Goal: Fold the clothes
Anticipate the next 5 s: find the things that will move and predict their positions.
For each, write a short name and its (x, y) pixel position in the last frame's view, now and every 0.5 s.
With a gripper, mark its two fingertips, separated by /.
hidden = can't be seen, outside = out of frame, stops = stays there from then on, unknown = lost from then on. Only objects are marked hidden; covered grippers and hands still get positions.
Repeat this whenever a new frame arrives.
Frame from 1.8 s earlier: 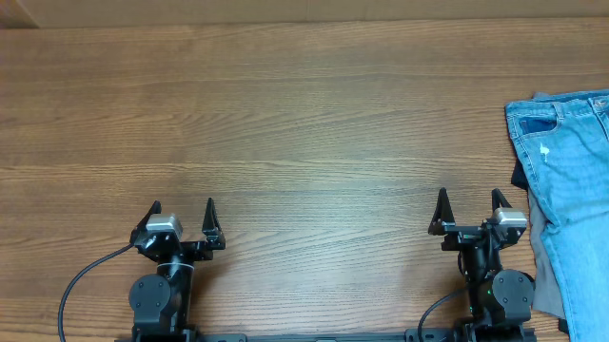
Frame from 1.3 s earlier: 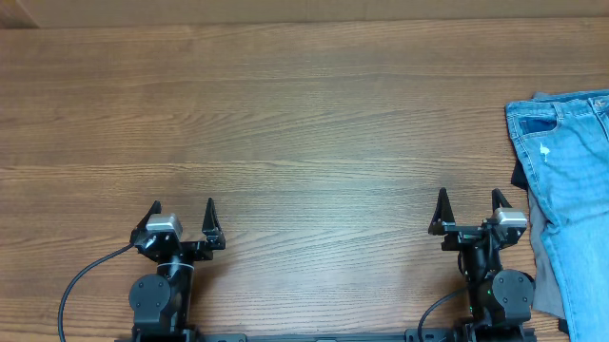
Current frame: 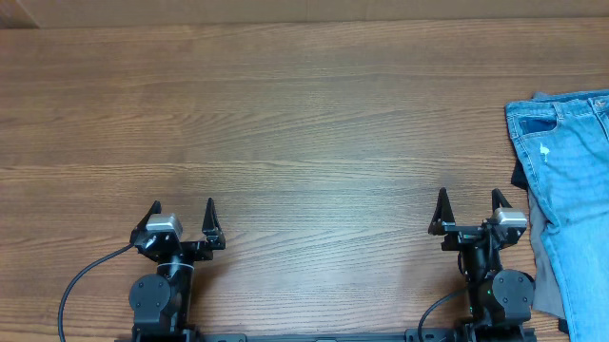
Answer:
robot's right gripper: (442, 190)/(492, 191) (441, 190)/(491, 189) (412, 207)/(459, 180) (421, 260)/(470, 207) (482, 208)/(534, 176) (519, 175)/(581, 148) (513, 70)/(573, 84) (522, 21)/(581, 51) (565, 61)/outside (540, 76)/(563, 103) (518, 103)/(538, 129)

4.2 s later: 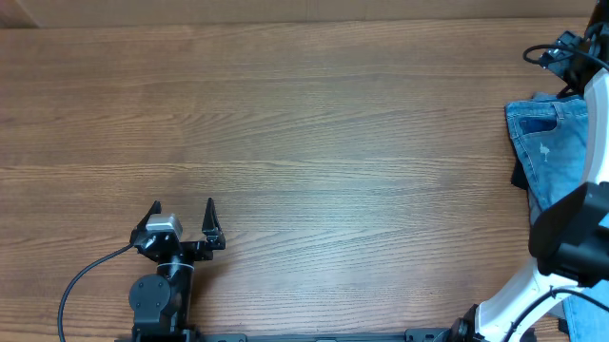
blue jeans: (577, 190) (577, 190) (577, 190) (577, 190) (577, 190) (577, 190) (581, 192) (587, 194) (594, 183) (598, 166) (567, 136)
robot's right gripper: (559, 58)/(599, 90) (527, 92)/(547, 119) (513, 101)/(535, 129) (496, 97)/(521, 123) (502, 106)/(518, 122) (507, 111)/(517, 121) (514, 115)/(515, 116) (553, 89)/(554, 90) outside outside outside

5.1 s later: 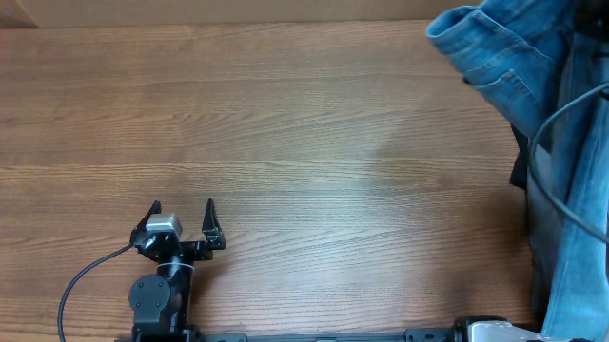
blue jeans: (559, 128) (485, 143) (411, 157) (356, 163) (337, 162) (313, 172) (305, 176) stops
robot's left gripper: (158, 203)/(207, 198) (158, 203)/(207, 198) (158, 203)/(207, 198) (158, 203)/(207, 198) (158, 203)/(207, 198) (158, 203)/(207, 198) (159, 203)/(208, 198) (159, 203)/(208, 198) (179, 203)/(227, 207) (138, 188)/(200, 189) (179, 123)/(181, 123)
robot's right gripper: outside outside outside (160, 12)/(162, 12) (136, 45)/(137, 45) (75, 68)/(126, 56) (200, 20)/(250, 29) (364, 61)/(408, 81) (423, 96)/(423, 96) (421, 111)/(421, 111) (392, 141)/(392, 141)

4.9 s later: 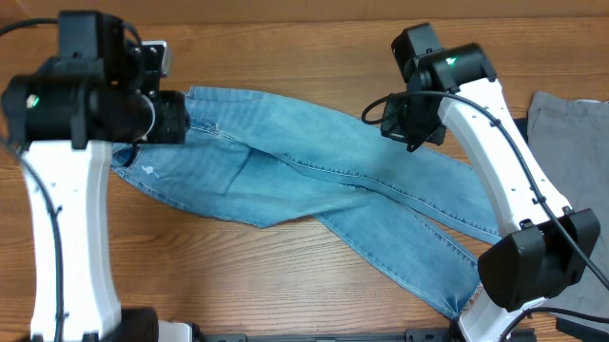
blue jeans: (304, 177) (304, 177) (304, 177) (304, 175) (304, 169) (304, 164) stops
robot's left gripper: (162, 123)/(186, 123) (196, 136)/(197, 136) (199, 138)/(199, 138) (199, 138)/(199, 138) (199, 136)/(199, 136) (198, 136)/(199, 136) (192, 137)/(195, 137) (168, 140)/(216, 132) stops
robot's right gripper: (399, 137)/(399, 137) (383, 157)/(383, 157) (379, 155)/(379, 155) (366, 142)/(366, 142) (354, 108)/(354, 108) (350, 81)/(353, 82) (387, 68)/(408, 74) (425, 170)/(425, 170) (422, 238)/(422, 238) (414, 258)/(414, 258) (412, 256)/(412, 256)

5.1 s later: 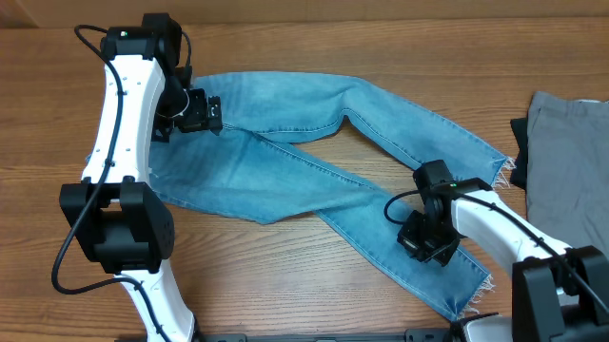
robot's left gripper: (168, 140)/(216, 132) (168, 140)/(216, 132) (168, 140)/(216, 132) (168, 140)/(216, 132) (168, 140)/(216, 132) (168, 140)/(216, 132) (169, 136)/(216, 128) (163, 136)/(210, 129) (133, 130)/(180, 126) (92, 150)/(126, 138) (127, 156)/(127, 156)
robot's right gripper: (411, 255)/(411, 255) (415, 224)/(415, 224) (459, 225)/(459, 225) (462, 185)/(462, 185) (419, 167)/(419, 167) (367, 182)/(367, 182) (361, 190)/(399, 199) (426, 197)/(426, 197) (437, 219)/(437, 219) stops

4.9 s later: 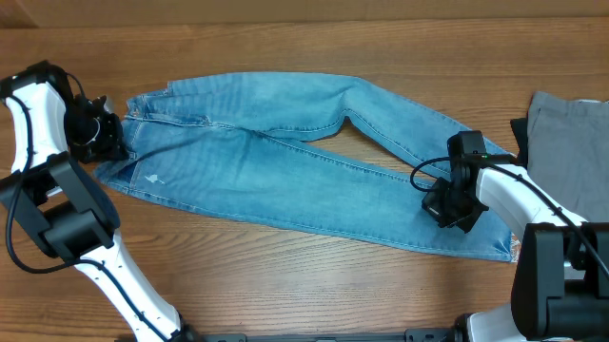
blue jeans: (308, 160) (308, 160) (308, 160) (308, 160) (299, 161) (290, 162) stops
robot's left gripper: (125, 157)/(128, 156) (100, 132)/(114, 127) (108, 130)/(128, 126) (125, 131)/(132, 130) (117, 137)/(117, 137) (78, 145)/(93, 138) (44, 120)/(44, 120) (103, 182)/(103, 182) (111, 195)/(114, 193) (103, 166)/(108, 161) (87, 103)/(118, 82)
robot's right gripper: (437, 219)/(437, 219) (437, 219)/(437, 219) (435, 218)/(438, 219) (435, 217)/(438, 219) (435, 217)/(438, 219) (430, 214)/(433, 216) (430, 214)/(433, 216) (430, 214)/(433, 216) (430, 214)/(433, 216) (444, 163)/(447, 165) (466, 116)/(489, 131)

